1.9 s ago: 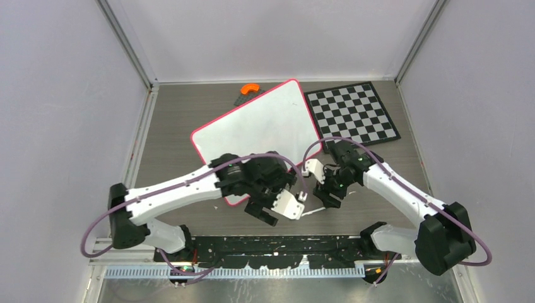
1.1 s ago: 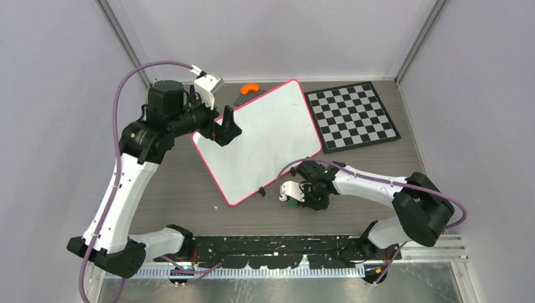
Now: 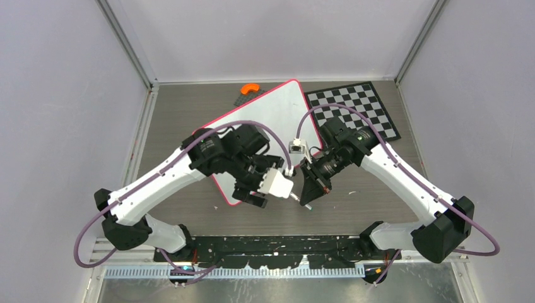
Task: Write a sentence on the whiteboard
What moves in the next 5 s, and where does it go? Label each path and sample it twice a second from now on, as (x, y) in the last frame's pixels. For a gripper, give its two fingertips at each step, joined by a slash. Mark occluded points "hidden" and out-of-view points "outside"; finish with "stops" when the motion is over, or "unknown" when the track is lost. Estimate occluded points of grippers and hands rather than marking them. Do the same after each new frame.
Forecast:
white marker pen: (298, 199) (299, 202) (294, 170) (286, 149) (290, 148) (291, 148) (291, 149) (292, 150) (298, 144) (306, 138) (305, 143)
green marker cap: hidden hidden (275, 167) (265, 153) (270, 152) (271, 152) (271, 152) (271, 152) hidden hidden hidden
robot's left gripper: (269, 176)/(258, 201) (278, 183)/(272, 195) (272, 175)/(272, 178) (268, 162)/(268, 165) (274, 162)/(275, 164) (276, 163)/(276, 165) (270, 152)/(272, 160) (271, 154)/(271, 155) (237, 142)/(237, 143) (162, 137)/(163, 137) (168, 179)/(170, 179)
robot's right gripper: (301, 202)/(301, 202) (302, 207)/(302, 206) (305, 184)/(308, 173) (299, 145)/(306, 141) (287, 147)/(290, 145) (285, 153)/(287, 151) (285, 153)/(286, 153) (284, 153)/(285, 152) (305, 127)/(306, 126) (306, 137)/(307, 137) (308, 148)/(309, 147)

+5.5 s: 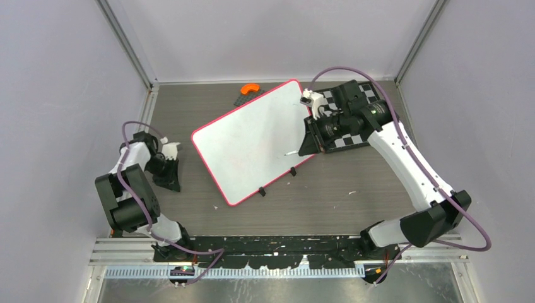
pink-framed whiteboard: (258, 141) (258, 141) (258, 141) (258, 142) (261, 145) (281, 157) (294, 166) stops
white marker pen: (303, 151) (288, 136) (285, 140) (286, 142) (291, 142) (294, 146) (298, 155) (291, 160) (274, 164) (266, 164) (263, 158)
robot's left gripper: (177, 190)/(178, 190) (181, 191)/(189, 191) (175, 145)/(191, 148) (201, 106)/(211, 105) (240, 119)/(243, 119) (265, 131)/(265, 131) (282, 139)/(282, 139) (252, 133)/(260, 135) (229, 149)/(236, 149) (232, 147)/(236, 148) (234, 146)/(235, 146)
robot's right gripper: (300, 153)/(301, 152) (285, 140)/(287, 138) (283, 143)/(284, 142) (285, 145)/(286, 143) (291, 145)/(292, 143) (293, 147)/(294, 146) (299, 158)/(300, 157) (289, 163)/(290, 161) (270, 166)/(271, 164) (266, 168)/(267, 166) (263, 161)/(265, 158)

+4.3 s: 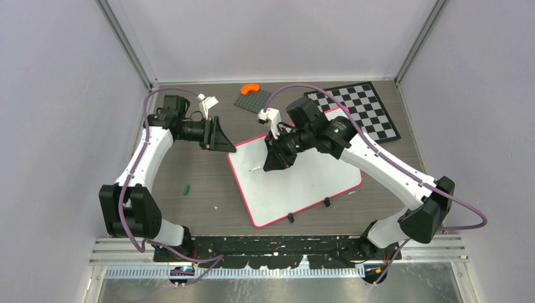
white marker pen: (267, 166) (264, 160) (262, 155) (258, 154) (255, 154) (260, 151) (254, 157) (255, 158) (263, 175) (262, 168) (260, 160)
robot's right gripper: (265, 168)/(266, 165) (266, 168)/(268, 165) (259, 157)/(260, 155) (250, 158)/(252, 155) (250, 157)/(251, 154) (260, 147)/(261, 146) (252, 158)/(253, 156) (252, 157)/(253, 155) (259, 175)/(261, 172) (256, 168)/(257, 166) (257, 163)/(258, 161)

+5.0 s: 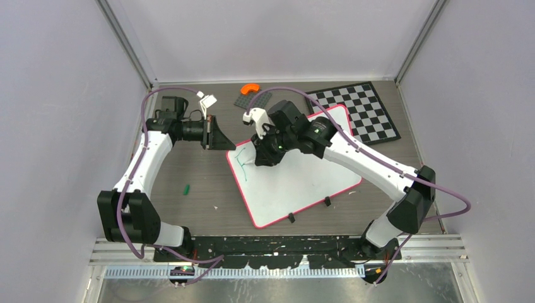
white marker pen: (260, 160) (265, 158) (270, 157) (268, 160) (271, 164) (273, 161) (275, 161) (278, 160) (279, 156) (277, 155) (280, 151)
robot's right gripper: (258, 162)/(259, 159) (264, 158)/(266, 156) (267, 160)/(268, 158) (263, 161)/(265, 159) (268, 170)/(269, 168) (269, 158)/(271, 156) (273, 167)/(275, 165) (275, 163)/(277, 161) (276, 159)/(278, 157) (272, 157)/(274, 156) (276, 154)/(278, 152)

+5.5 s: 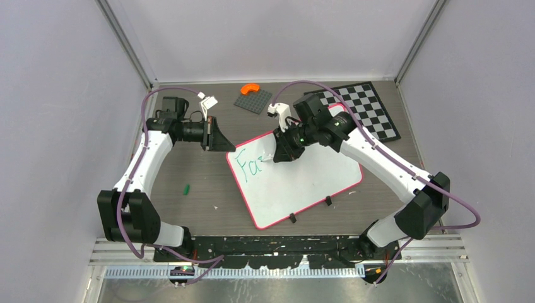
white marker pen: (279, 156) (277, 152) (276, 149) (280, 149) (284, 150) (285, 147) (284, 145) (283, 146) (285, 144) (287, 142) (290, 153)
robot's right gripper: (276, 159)/(277, 157) (278, 162)/(279, 160) (273, 152)/(274, 151) (276, 152)/(278, 150) (278, 155)/(280, 153) (285, 152)/(286, 150) (282, 146)/(283, 144) (283, 154)/(284, 153) (286, 156)/(288, 155) (284, 145)/(285, 143) (287, 154)/(288, 152)

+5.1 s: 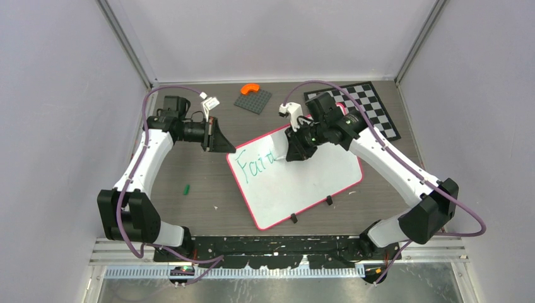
white marker pen: (291, 156) (290, 150) (293, 150) (296, 152) (300, 148) (303, 151) (306, 147) stops
robot's right gripper: (288, 158)/(290, 156) (287, 155)/(288, 153) (290, 149)/(292, 147) (293, 158)/(295, 156) (296, 149)/(298, 147) (301, 156)/(302, 154) (303, 149)/(304, 148) (303, 146)/(305, 144) (301, 145)/(303, 144) (303, 155)/(305, 153) (300, 138)/(302, 137)

